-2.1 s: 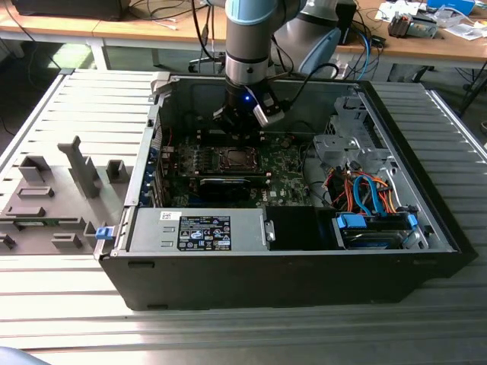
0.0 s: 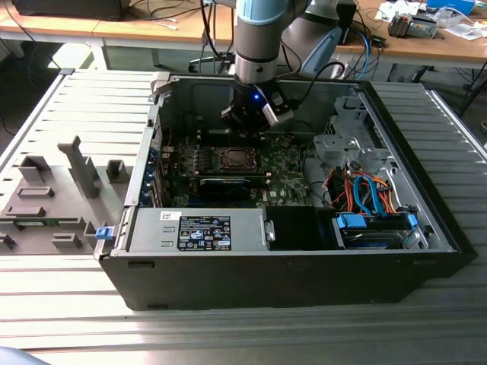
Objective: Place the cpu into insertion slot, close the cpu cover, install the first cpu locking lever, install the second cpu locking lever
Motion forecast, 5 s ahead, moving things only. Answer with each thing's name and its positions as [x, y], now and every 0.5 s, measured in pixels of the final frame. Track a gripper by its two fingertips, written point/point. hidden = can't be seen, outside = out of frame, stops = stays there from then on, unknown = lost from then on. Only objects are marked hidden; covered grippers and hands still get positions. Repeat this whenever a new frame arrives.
gripper: [248, 144]/[247, 144] [248, 143]/[248, 143] [248, 148]/[248, 148] [249, 151]/[248, 151] [249, 154]/[249, 154] [249, 157]/[249, 157] stops

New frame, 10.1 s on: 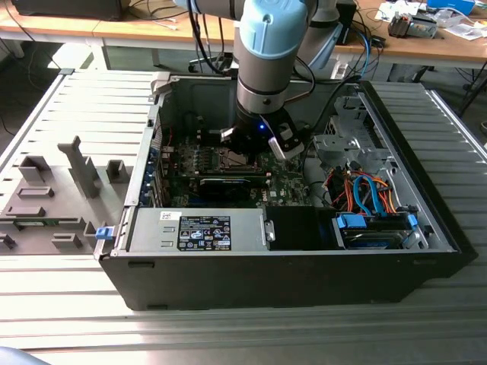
gripper: [251, 162]/[251, 162] [251, 163]/[251, 163] [251, 165]/[251, 165] [251, 167]/[250, 167] [242, 167]/[242, 167] [237, 167]/[236, 167] [234, 167]/[234, 167] [231, 168]/[231, 168] [227, 168]/[227, 168] [224, 169]/[224, 169] [221, 170]/[221, 170]

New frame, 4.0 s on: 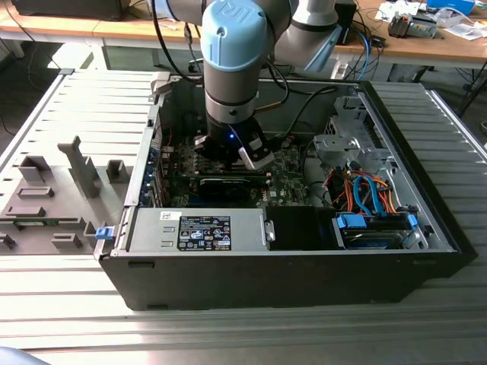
metal CPU locking lever: [220, 161] [220, 161] [220, 161] [220, 161] [220, 161] [220, 161] [220, 161] [221, 161] [224, 162] [228, 162] [231, 163]
gripper: [227, 168]/[227, 168] [224, 169]/[224, 169] [221, 170]/[221, 170] [219, 169]/[219, 169] [218, 169]/[217, 169] [216, 169]/[216, 169] [216, 168]/[215, 169] [216, 168]/[215, 168] [216, 165]/[216, 165] [228, 165]/[227, 165] [238, 164]/[238, 164]

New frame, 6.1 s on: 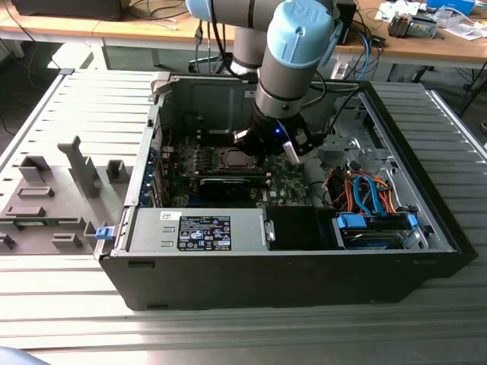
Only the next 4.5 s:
gripper: [259, 163]/[259, 163] [260, 162]/[260, 162] [261, 161]/[260, 161] [260, 160]/[260, 160] [260, 160]/[260, 160] [260, 160]/[260, 160] [261, 160]/[260, 160] [261, 155]/[261, 155] [262, 148]/[262, 148] [262, 147]/[262, 146]

